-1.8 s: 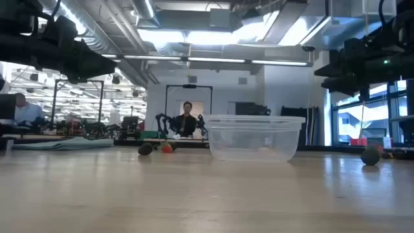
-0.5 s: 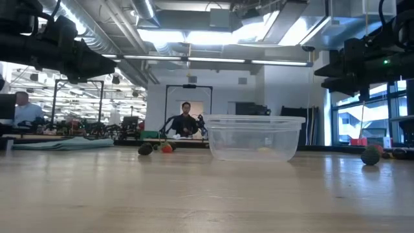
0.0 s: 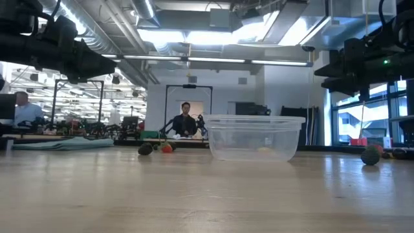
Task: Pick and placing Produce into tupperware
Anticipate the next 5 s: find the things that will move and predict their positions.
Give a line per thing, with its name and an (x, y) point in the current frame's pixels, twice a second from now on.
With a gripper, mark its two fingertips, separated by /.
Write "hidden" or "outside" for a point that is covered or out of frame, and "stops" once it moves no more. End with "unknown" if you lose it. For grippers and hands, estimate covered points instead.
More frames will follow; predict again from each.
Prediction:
robot's right gripper: (314, 74)/(320, 85) (314, 74)/(320, 85) (314, 74)/(320, 85) (314, 74)/(321, 85) (315, 73)/(321, 86) (319, 53)/(329, 64) (333, 89)/(352, 90) (344, 111)/(361, 109) (358, 145)/(376, 142) (359, 153)/(379, 151) (356, 158)/(376, 155)

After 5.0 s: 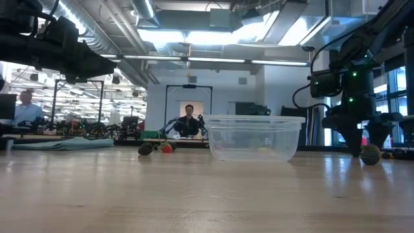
red strawberry: (371, 151) (367, 151) (366, 151) (300, 98) (254, 88) (247, 130) (250, 147) (248, 147) (248, 147) (247, 146) (247, 144)
robot's right gripper: (356, 158)/(376, 155) (361, 159)/(375, 157) (361, 157)/(371, 156) (286, 104)/(293, 108) (240, 72)/(245, 79) (241, 136)/(246, 139) (243, 146)/(249, 149) (229, 123)/(237, 129) (252, 83)/(259, 86) (276, 109)/(284, 110) (281, 139)/(287, 138)

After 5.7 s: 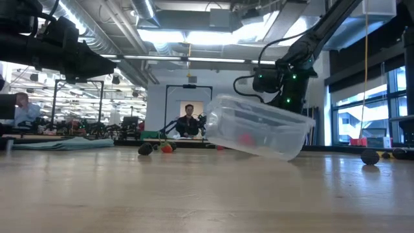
clear plastic container: (258, 128) (260, 128) (260, 135) (255, 137) stops
red strawberry: (246, 140) (250, 141) (254, 146) (229, 146) (226, 146) stops
dark blackberry: hidden hidden hidden hidden (242, 88) (239, 103) (249, 135) (248, 149) stops
robot's right gripper: (279, 154)/(284, 153) (283, 155)/(284, 155) (285, 150)/(285, 150) (281, 125)/(281, 125) (243, 83)/(243, 83) (237, 104)/(237, 104) (258, 133)/(258, 133) (253, 124)/(255, 127) (243, 81)/(246, 85) (256, 84)/(260, 89) (255, 104)/(260, 108)

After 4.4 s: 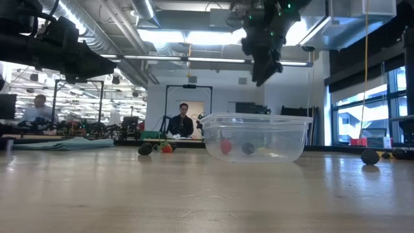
robot's right gripper: (253, 81)/(257, 86) (252, 98)/(257, 102) (251, 118)/(258, 122) (256, 129)/(263, 133) (250, 129)/(255, 132) (248, 127)/(256, 132) (248, 129)/(260, 134) (247, 112)/(258, 117) (248, 133)/(259, 136) (247, 145)/(258, 146) (250, 154)/(259, 154)

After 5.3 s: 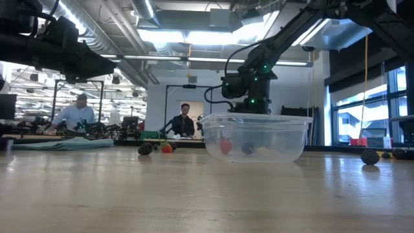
clear plastic container: (255, 137) (255, 137) (255, 137) (255, 137) (255, 137) (247, 137) (239, 137) stops
red strawberry: (226, 146) (226, 146) (226, 146) (226, 146) (226, 146) (232, 146) (239, 146) (237, 146) stops
red strawberry: hidden hidden (232, 77) (235, 103) (237, 136) (231, 142) (225, 147) (222, 148) stops
robot's right gripper: (252, 154)/(258, 154) (245, 138)/(250, 139) (234, 82)/(237, 86) (230, 90)/(232, 93) (239, 140)/(240, 141) (220, 146)/(223, 148) (220, 145)/(226, 146) (220, 146)/(225, 147) (222, 147)/(224, 148) (232, 150)/(232, 150) (244, 146)/(243, 146)

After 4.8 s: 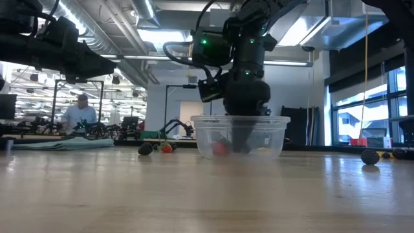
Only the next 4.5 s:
yellow produce piece: (265, 151) (265, 151) (265, 151) (265, 151) (265, 151) (264, 151) (263, 151) (258, 143) (239, 104) (221, 65)
robot's right gripper: (238, 150)/(237, 150) (238, 102)/(239, 102) (266, 65)/(265, 64) (268, 100)/(264, 100) (276, 129)/(272, 127) (276, 149)/(270, 146) (275, 157)/(271, 155) (274, 155)/(274, 155) (260, 109)/(260, 109) (229, 72)/(229, 72)

